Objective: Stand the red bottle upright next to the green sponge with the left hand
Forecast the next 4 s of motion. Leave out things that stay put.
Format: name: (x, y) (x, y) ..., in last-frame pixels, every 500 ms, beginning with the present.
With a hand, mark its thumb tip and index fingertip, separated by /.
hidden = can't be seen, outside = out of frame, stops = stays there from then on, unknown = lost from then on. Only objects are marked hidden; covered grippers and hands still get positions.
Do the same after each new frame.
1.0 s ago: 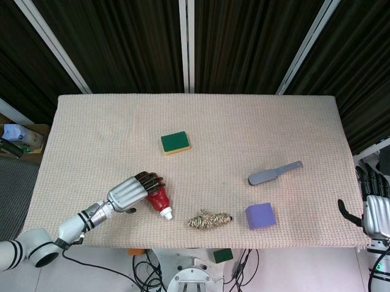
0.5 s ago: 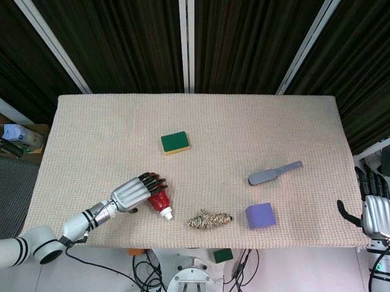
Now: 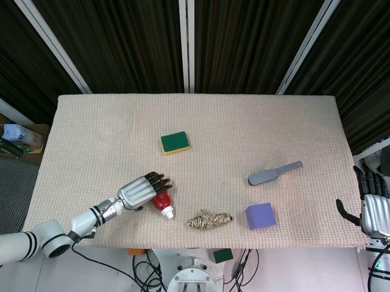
red bottle with white cap: (160, 196) (155, 198) (162, 179) (191, 161) (218, 153) (221, 155) stops
left robot hand: (143, 207)/(172, 186) (146, 205)/(164, 190) (152, 192)/(169, 175) (182, 172)/(198, 154) (212, 162)/(227, 146) (218, 163)/(231, 146) (213, 164)/(233, 139) (187, 161)/(204, 128) (115, 165)/(113, 125)
right robot hand: (338, 200)/(354, 165) (336, 200)/(352, 166) (336, 200)/(352, 167) (338, 200)/(355, 166) (342, 200)/(360, 167) (344, 201)/(362, 168) (345, 201)/(363, 169) (345, 202)/(363, 169) (343, 206)/(361, 173)

